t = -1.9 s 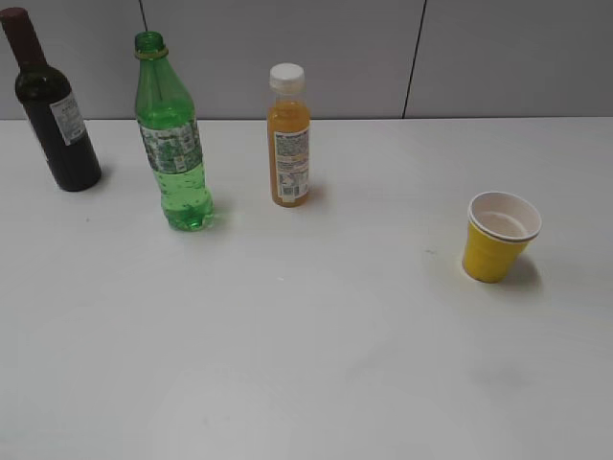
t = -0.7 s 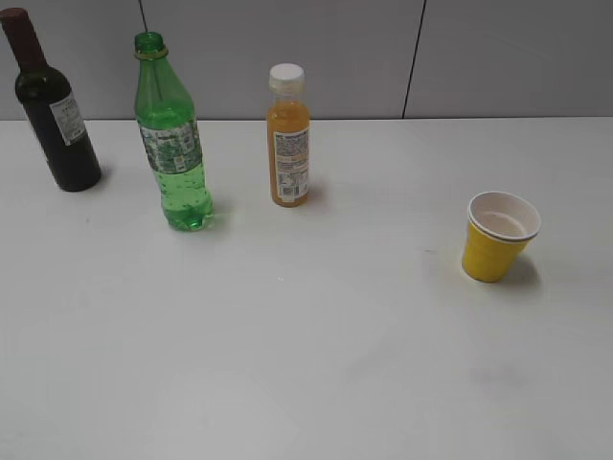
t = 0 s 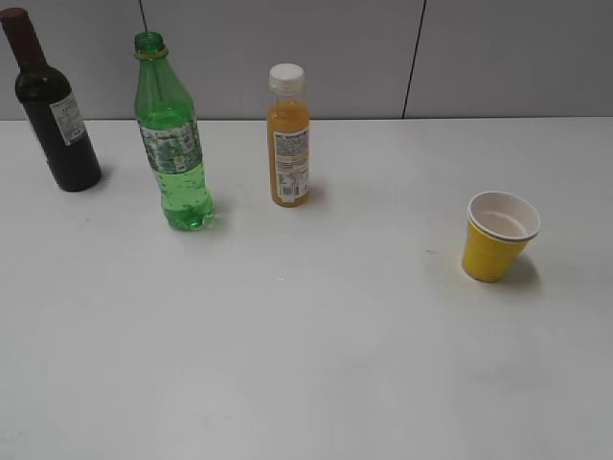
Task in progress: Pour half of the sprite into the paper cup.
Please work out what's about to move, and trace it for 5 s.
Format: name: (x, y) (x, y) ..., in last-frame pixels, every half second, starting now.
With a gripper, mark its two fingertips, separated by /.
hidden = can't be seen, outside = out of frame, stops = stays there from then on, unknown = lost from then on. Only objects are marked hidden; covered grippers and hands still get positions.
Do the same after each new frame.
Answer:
yellow paper cup: (500, 236) (500, 236) (500, 236) (500, 236) (500, 236) (500, 236) (500, 236) (500, 236) (503, 232) (500, 232) (467, 232)
robot's right gripper: outside (579, 231)/outside (539, 231)/(611, 225) (515, 252)/(580, 246) (493, 305)/(552, 300) (475, 281)/(529, 279) (466, 266)/(516, 266) (461, 256)/(509, 256) (462, 249)/(504, 250) (468, 249)/(504, 250) (435, 247)/(468, 240)

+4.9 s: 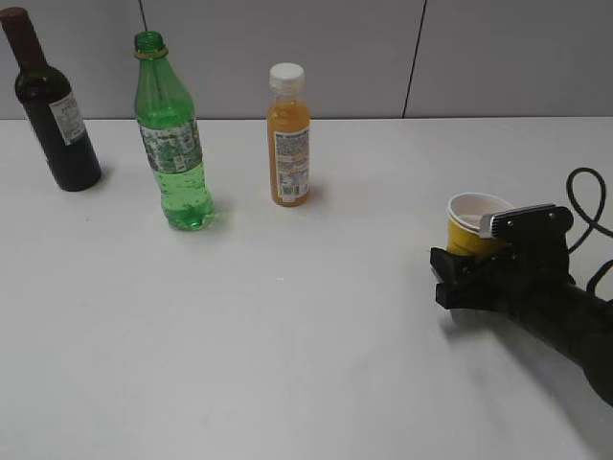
yellow paper cup: (479, 237) (406, 211) (341, 222) (278, 233) (271, 240) (267, 245) stops
robot's right gripper: (444, 251)/(477, 246) (368, 234)/(393, 212) (281, 232)/(297, 198) (241, 268)/(250, 233) (239, 269)/(249, 239) (243, 281)/(252, 252) (243, 278)/(261, 239) (282, 282)/(300, 244) (334, 239)/(356, 203) (428, 139)/(474, 120) (509, 114)/(564, 107)

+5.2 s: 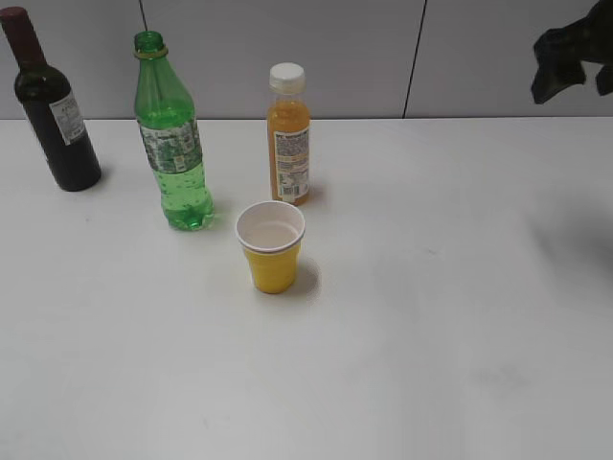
robot's right gripper: (547, 92)/(604, 90) (603, 103)/outside outside outside outside outside stops

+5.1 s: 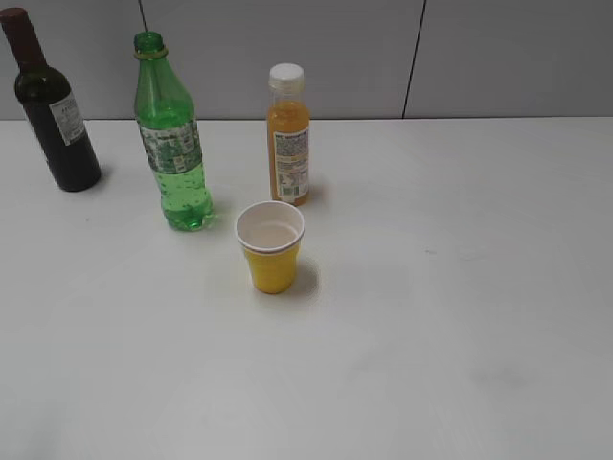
green Sprite bottle: (171, 138) (171, 138) (171, 138) (171, 138) (171, 138) (171, 138) (171, 138) (171, 138) (171, 137) (159, 132) (128, 124)
robot's left gripper: outside outside outside/(45, 77) (40, 101)/(102, 117) (102, 141)/(160, 159) (128, 146)/(183, 161) (146, 142)/(198, 155) (160, 134)/(210, 146) (169, 132)/(215, 143) (176, 133)/(209, 141) (134, 134)/(171, 143)

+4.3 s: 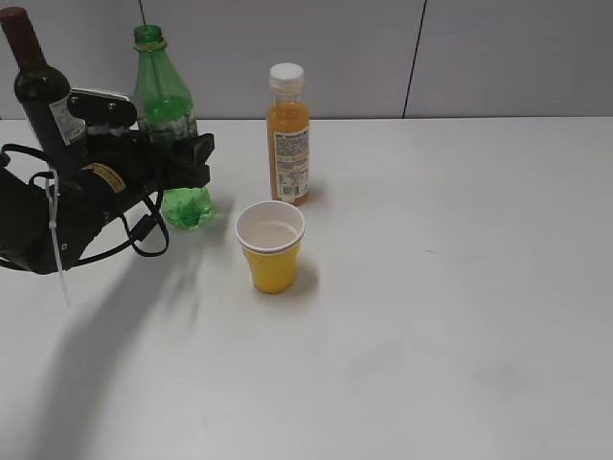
green Sprite bottle: (170, 134) (139, 127) (108, 120) (111, 132) (126, 152) (126, 162) (123, 163) (120, 160) (119, 163) stops
robot's left gripper: (176, 133)/(209, 140) (157, 140)/(192, 149) (97, 123)/(140, 137) (106, 117)/(150, 145) (112, 123)/(149, 158) (118, 141)/(146, 178) (117, 134)/(141, 173) (117, 125)/(137, 165) (120, 126)/(134, 167) stops

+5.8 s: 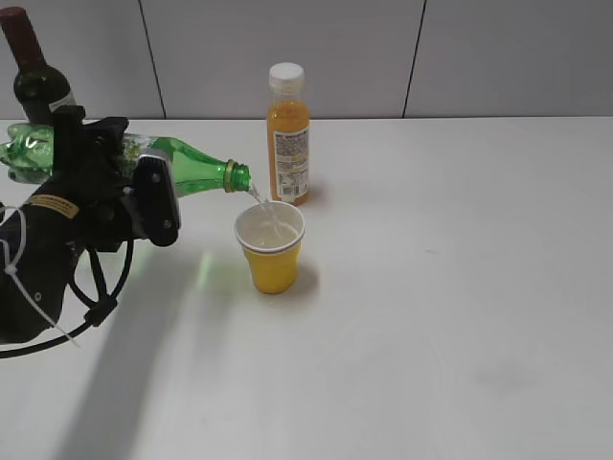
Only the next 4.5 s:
green Sprite bottle: (113, 161) (143, 161) (128, 136) (135, 110) (143, 111) (149, 119) (152, 124) stops
robot's left gripper: (117, 124)/(128, 164) (134, 132)/(167, 166) (129, 127)/(170, 143) (139, 107)/(175, 116) (162, 116)/(195, 125) (157, 119)/(199, 129) (142, 117)/(191, 129) (114, 135)/(166, 146) (36, 132)/(95, 144) outside/(0, 140)

